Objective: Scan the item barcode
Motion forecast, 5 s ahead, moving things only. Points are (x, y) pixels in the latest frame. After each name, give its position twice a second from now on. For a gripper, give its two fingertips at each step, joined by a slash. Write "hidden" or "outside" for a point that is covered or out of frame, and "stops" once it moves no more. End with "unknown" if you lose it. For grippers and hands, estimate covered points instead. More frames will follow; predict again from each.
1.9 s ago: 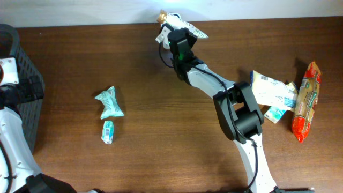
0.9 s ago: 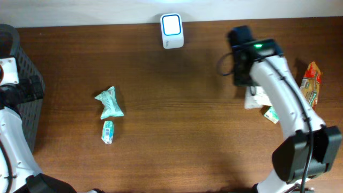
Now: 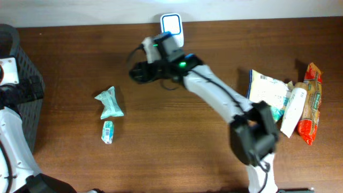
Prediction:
mint green pouch: (109, 103) (109, 103) (142, 99) (168, 99) (167, 101) (162, 110) (162, 111) (163, 117) (176, 97) (174, 100) (171, 105)
robot's right gripper: (125, 77)/(139, 73) (105, 111)/(115, 105) (150, 96)/(152, 94) (164, 83)/(176, 79) (161, 93)/(164, 92) (159, 85)/(175, 78) (163, 101)/(173, 101) (162, 104)/(163, 104) (181, 86)/(190, 89) (175, 93)/(187, 94) (171, 99)/(172, 99)

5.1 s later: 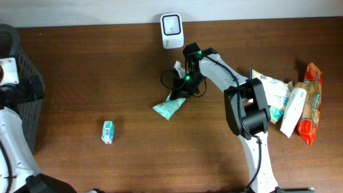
mint green pouch: (170, 106) (182, 54) (166, 44) (169, 5) (172, 7) (175, 17) (183, 61) (239, 93) (277, 102) (277, 106) (277, 106)
robot's right gripper: (171, 98)/(171, 98) (191, 42)/(191, 42) (175, 26)/(175, 26) outside (174, 1)/(174, 1) (168, 3)/(168, 3) (174, 21)/(174, 21) (267, 78)/(268, 78) (253, 69)/(273, 76) (118, 102)/(133, 97) (106, 125)/(112, 121)

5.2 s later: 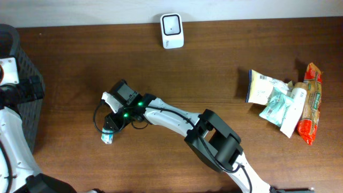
small teal tissue pack: (108, 132) (107, 133) (108, 134) (116, 125) (140, 108) (159, 108) (164, 110) (169, 111) (167, 110) (164, 109) (161, 108)
robot's right gripper: (104, 127)/(110, 122) (107, 125)/(107, 125) (103, 131)/(111, 124) (110, 137)/(110, 137) (157, 98)/(157, 98) (161, 95)/(173, 94) (150, 89)/(159, 86) (169, 99)/(177, 96) (172, 104)/(180, 101) (157, 115)/(165, 110) (162, 102)/(164, 102)

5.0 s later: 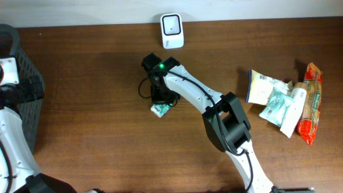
small teal tissue pack: (161, 108) hidden hidden hidden (156, 94) (155, 93) (157, 85) (168, 54) (180, 22) hidden hidden
robot's right gripper: (162, 102)/(164, 102) (145, 93)/(168, 97) (166, 114)/(166, 114) (146, 99)/(147, 99) (160, 87)/(172, 87) (157, 95)/(165, 95) (160, 86)/(160, 86) (201, 55)/(201, 55) (180, 58)/(180, 58) outside (177, 18)/(177, 18)

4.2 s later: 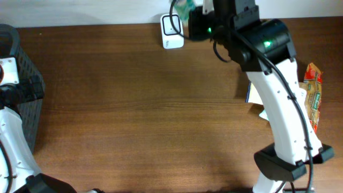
small teal tissue pack: (185, 10) hidden hidden (178, 37) (234, 64) (271, 88) hidden (271, 92) stops
robot's right gripper: (192, 13)/(193, 13) (176, 8)/(176, 7) (177, 17)/(177, 17) (171, 32)/(171, 32) (275, 65)/(275, 65) (257, 79)/(282, 87) (203, 88)/(235, 77) (222, 61)/(258, 54) (267, 83)/(303, 85) (245, 115)/(272, 116) (245, 115)/(272, 116)

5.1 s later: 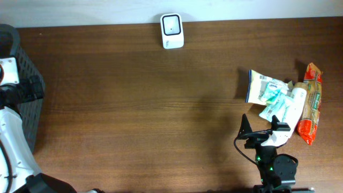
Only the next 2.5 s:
robot's left gripper: (3, 88)/(36, 82) (72, 53)/(109, 67) (72, 77)/(109, 85) (88, 120)/(118, 125) stops

